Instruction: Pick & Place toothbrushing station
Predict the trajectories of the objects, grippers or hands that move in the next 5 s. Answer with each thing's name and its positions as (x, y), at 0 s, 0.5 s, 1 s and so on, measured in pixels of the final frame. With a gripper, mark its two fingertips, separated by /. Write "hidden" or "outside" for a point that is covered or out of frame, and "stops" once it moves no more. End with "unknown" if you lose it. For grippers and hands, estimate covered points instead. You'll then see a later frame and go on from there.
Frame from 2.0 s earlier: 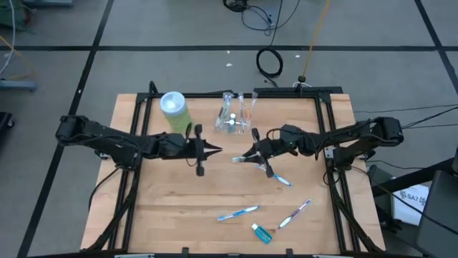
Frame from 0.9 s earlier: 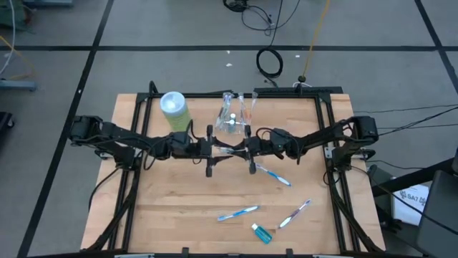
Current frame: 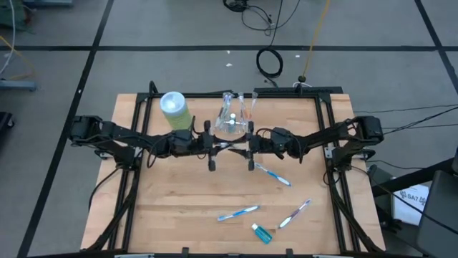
teal and white toothbrush: (232, 145) (222, 123) (219, 112) stops
robot's left gripper: (233, 144)/(233, 144) (219, 119)/(220, 119) (218, 110)/(219, 110) (219, 111)/(220, 112) (219, 114)/(221, 116) (214, 112)/(219, 118) (217, 130)/(220, 137) (225, 150)/(224, 159) (226, 144)/(226, 153) (226, 143)/(226, 152) (224, 147)/(225, 156)
robot's right gripper: (228, 148)/(228, 143) (244, 139)/(245, 132) (245, 139)/(247, 133) (245, 140)/(247, 133) (245, 140)/(247, 133) (245, 140)/(247, 133) (244, 149)/(245, 142) (245, 174)/(245, 167) (244, 207)/(246, 200) (258, 230)/(262, 225) (256, 228)/(259, 223)

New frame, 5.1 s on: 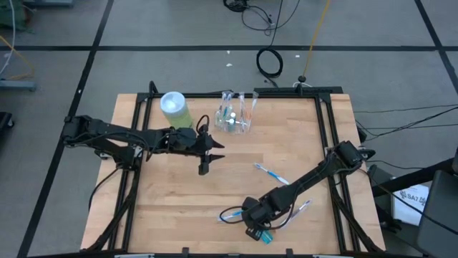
small teal mouthwash bottle: (263, 234) (264, 234) (265, 234) (265, 234) (265, 234) (265, 234) (265, 234) (266, 232) (262, 219) (250, 171) (238, 123)
robot's left gripper: (224, 147)/(225, 156) (224, 147)/(225, 156) (224, 147)/(225, 156) (224, 147)/(225, 156) (223, 148)/(223, 157) (223, 148)/(224, 157) (223, 148)/(223, 157) (223, 148)/(223, 157) (223, 150)/(223, 158) (211, 143)/(212, 151) (210, 140)/(211, 149)
robot's right gripper: (255, 228)/(258, 222) (259, 227)/(261, 221) (259, 226)/(260, 223) (256, 223)/(258, 219) (260, 227)/(265, 222) (260, 226)/(266, 221) (262, 225)/(267, 222) (261, 227)/(265, 224) (252, 215)/(255, 211) (235, 155)/(238, 150) (230, 122)/(232, 117)

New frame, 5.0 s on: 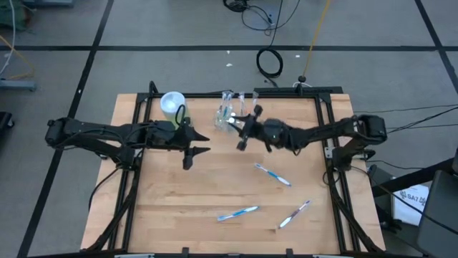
small teal mouthwash bottle: (238, 123) (239, 120) (240, 116) (240, 113) (240, 115) (241, 119) (239, 120) stops
robot's right gripper: (230, 122)/(232, 117) (235, 114)/(236, 110) (234, 113)/(235, 109) (234, 110)/(235, 105) (236, 113)/(237, 108) (237, 118)/(237, 114) (236, 120)/(237, 116) (235, 122)/(236, 113) (250, 150)/(250, 140) (264, 170)/(266, 161) (262, 173)/(263, 165)

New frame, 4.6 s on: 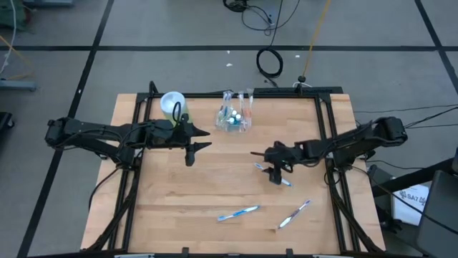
blue and white toothbrush: (273, 175) (273, 175) (267, 167) (260, 156) (257, 135) (252, 116) (244, 108) (243, 109) (249, 111) stops
robot's right gripper: (262, 171)/(264, 162) (261, 174)/(261, 165) (262, 169)/(262, 166) (249, 158)/(249, 157) (250, 129)/(250, 128) (247, 108)/(247, 107) (235, 97)/(236, 97) (238, 98)/(239, 98) (248, 106)/(248, 106) (247, 108)/(251, 106) (245, 120)/(251, 114)

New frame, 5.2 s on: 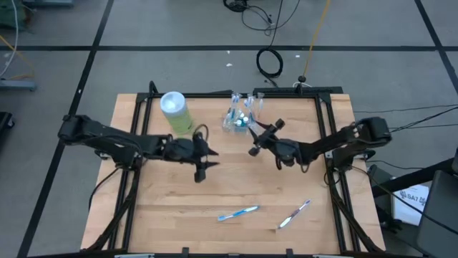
blue and white toothbrush: (238, 213) (238, 213) (238, 213) (239, 212) (238, 211) (235, 212) (232, 212) (231, 203) (230, 190) (229, 178) (232, 176)
robot's left gripper: (218, 153)/(219, 162) (232, 187)/(231, 196) (230, 208)/(230, 216) (224, 213)/(225, 221) (222, 212)/(224, 219) (222, 212)/(223, 220) (222, 216)/(222, 219) (220, 200)/(220, 202) (225, 184)/(225, 186) (226, 178)/(226, 180) (226, 176)/(226, 178)
robot's right gripper: (249, 127)/(255, 121) (255, 141)/(260, 135) (255, 153)/(259, 147) (255, 159)/(259, 153) (255, 159)/(259, 153) (255, 159)/(259, 153) (255, 159)/(259, 153) (251, 182)/(250, 174) (242, 183)/(241, 171) (240, 179)/(239, 171) (239, 176)/(239, 175)

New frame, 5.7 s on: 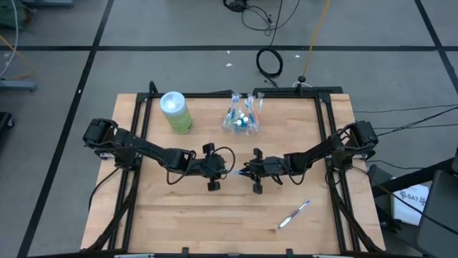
blue and white toothbrush: (236, 173) (236, 166) (243, 156) (240, 155) (239, 153) (237, 150) (230, 140) (223, 131) (224, 124) (228, 118) (230, 115)
robot's left gripper: (226, 163)/(227, 171) (225, 156)/(228, 165) (225, 149)/(230, 159) (232, 145)/(235, 156) (232, 141)/(236, 152) (233, 145)/(234, 148) (233, 146)/(233, 147) (223, 130)/(223, 131) (219, 114)/(219, 114) (220, 112)/(221, 113) (222, 115)/(224, 117)
robot's right gripper: (239, 174)/(239, 172) (239, 167)/(239, 166) (245, 155)/(245, 154) (240, 154)/(240, 153) (239, 154)/(240, 152) (239, 154)/(239, 153) (237, 154)/(239, 150) (247, 141)/(252, 135) stops

